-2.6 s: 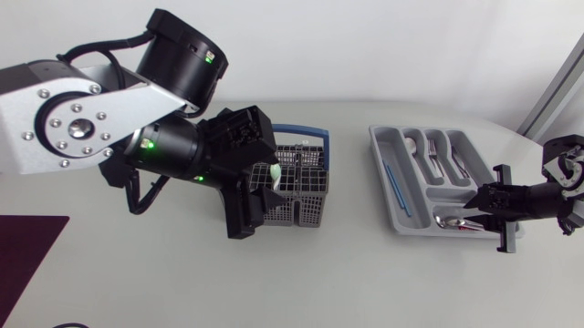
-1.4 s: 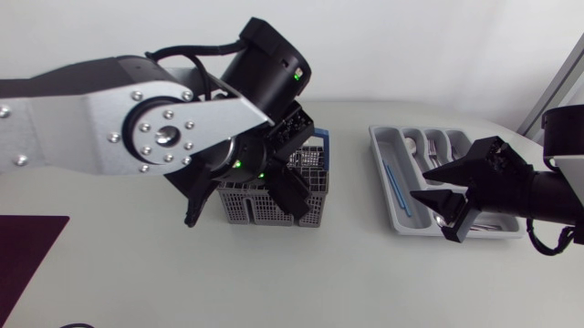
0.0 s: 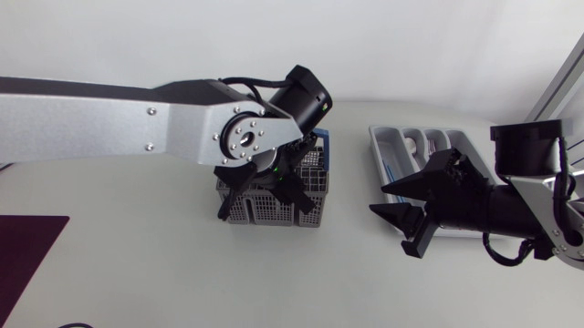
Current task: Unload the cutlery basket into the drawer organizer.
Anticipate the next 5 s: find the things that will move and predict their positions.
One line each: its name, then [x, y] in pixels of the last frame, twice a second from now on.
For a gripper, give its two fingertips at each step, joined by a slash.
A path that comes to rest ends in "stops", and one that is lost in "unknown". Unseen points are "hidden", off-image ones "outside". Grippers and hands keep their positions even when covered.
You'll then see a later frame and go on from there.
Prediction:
white plastic spoon: hidden hidden hidden hidden hidden hidden hidden [328, 179] [357, 177] [360, 183] hidden
robot's left gripper: [270, 176]/[285, 193] [271, 181]/[281, 192] [274, 183]/[280, 189] [279, 175]/[283, 180] [279, 159]/[284, 164] [284, 154]/[289, 160] [284, 138]/[288, 146] [314, 139]/[321, 144] [332, 145]/[339, 150] [334, 154]/[341, 159] [337, 161]/[343, 166]
robot's right gripper: [368, 209]/[381, 191] [369, 214]/[382, 195] [369, 217]/[382, 198] [369, 219]/[381, 200] [362, 223]/[374, 202] [360, 223]/[372, 202] [357, 222]/[369, 200] [347, 207]/[364, 184] [335, 190]/[354, 168] [336, 184]/[355, 163] [337, 179]/[348, 167]

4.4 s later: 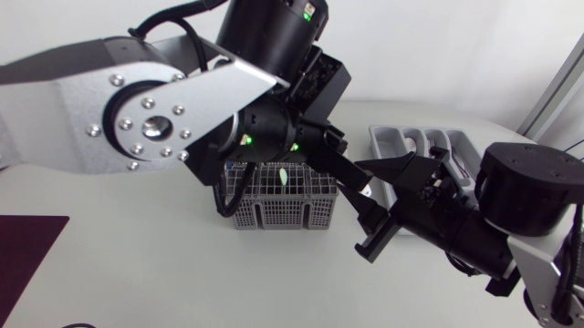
white plastic spoon: [360, 183] hidden hidden hidden [409, 207] [432, 218] [454, 208] [469, 207] [471, 210] [467, 214] [465, 220]
robot's left gripper: [336, 150]/[342, 155] [335, 159]/[341, 165] [335, 162]/[342, 168] [278, 103]/[313, 122] [273, 155]/[303, 179] [274, 173]/[301, 196] [262, 164]/[291, 180] [268, 171]/[293, 183] [274, 174]/[293, 183] [279, 172]/[296, 180] [276, 177]/[294, 184]
robot's right gripper: [336, 186]/[355, 164] [337, 179]/[349, 165] [339, 174]/[341, 172] [356, 181]/[358, 179] [402, 209]/[403, 207] [426, 219]/[427, 217] [449, 211]/[449, 209] [462, 210]/[462, 208] [471, 216]/[471, 214] [463, 220]/[462, 211] [460, 223]/[460, 205]

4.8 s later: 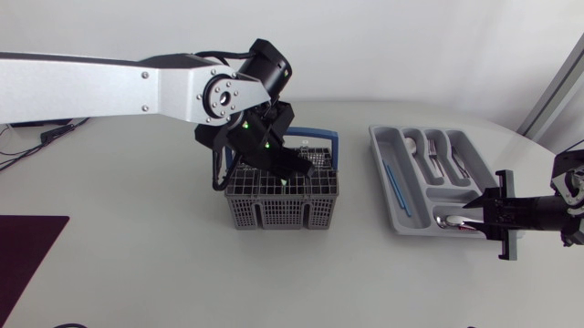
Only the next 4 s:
mint green spoon: [284, 180] [284, 180] [284, 180] [284, 178] [281, 172] [276, 165] [273, 159] [279, 164] [307, 198]
robot's left gripper: [277, 176]/[294, 184] [277, 178]/[292, 184] [281, 180]/[289, 184] [284, 176]/[290, 179] [280, 170]/[287, 172] [276, 162]/[283, 164] [266, 147]/[273, 149] [275, 162]/[280, 166] [307, 208]/[309, 216]
robot's right gripper: [462, 225]/[462, 210] [449, 221]/[451, 199] [425, 237]/[426, 212] [405, 241]/[407, 214] [372, 231]/[377, 202] [355, 232]/[362, 201] [345, 229]/[353, 198] [343, 228]/[351, 195] [333, 236]/[338, 201]

